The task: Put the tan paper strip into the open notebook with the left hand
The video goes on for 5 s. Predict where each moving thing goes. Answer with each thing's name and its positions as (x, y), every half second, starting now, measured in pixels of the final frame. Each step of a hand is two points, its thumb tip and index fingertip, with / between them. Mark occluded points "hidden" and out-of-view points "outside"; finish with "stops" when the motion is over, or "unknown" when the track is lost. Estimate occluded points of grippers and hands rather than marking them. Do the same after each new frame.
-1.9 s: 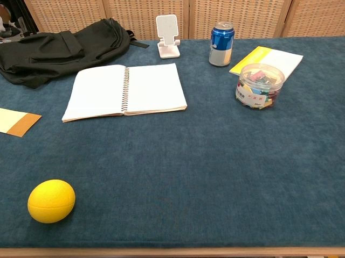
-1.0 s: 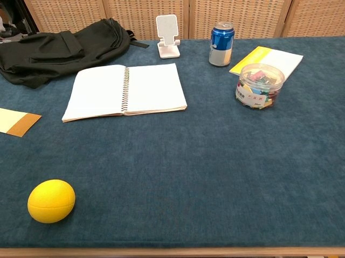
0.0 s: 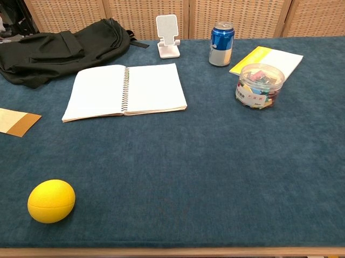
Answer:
tan paper strip: (4, 119) (4, 119) (4, 119) (4, 120) (11, 101) (42, 40) (92, 25) (133, 55) (139, 78) (134, 81) (138, 83)
left robot hand: outside (0, 124)/(7, 104) (0, 127)/(11, 109) (0, 127)/(10, 110) (6, 109)/(19, 91) (33, 51)/(53, 28) (79, 34)/(102, 15) (119, 60)/(144, 47) (125, 80)/(152, 70) (120, 81)/(147, 71) (124, 82)/(150, 74)

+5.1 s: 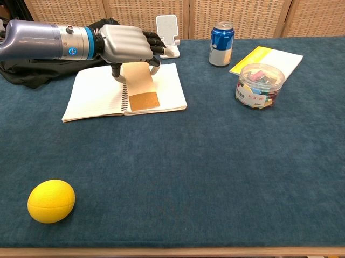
left robot hand: (125, 82)/(151, 74) (126, 83)/(168, 66) (136, 81)/(176, 49) (143, 68)/(167, 76) (129, 81)/(154, 92) (135, 95)/(160, 105) (143, 111)/(167, 120) (136, 114)/(161, 123) (131, 115)/(155, 126) (129, 117)/(152, 128) (132, 101)/(157, 105)

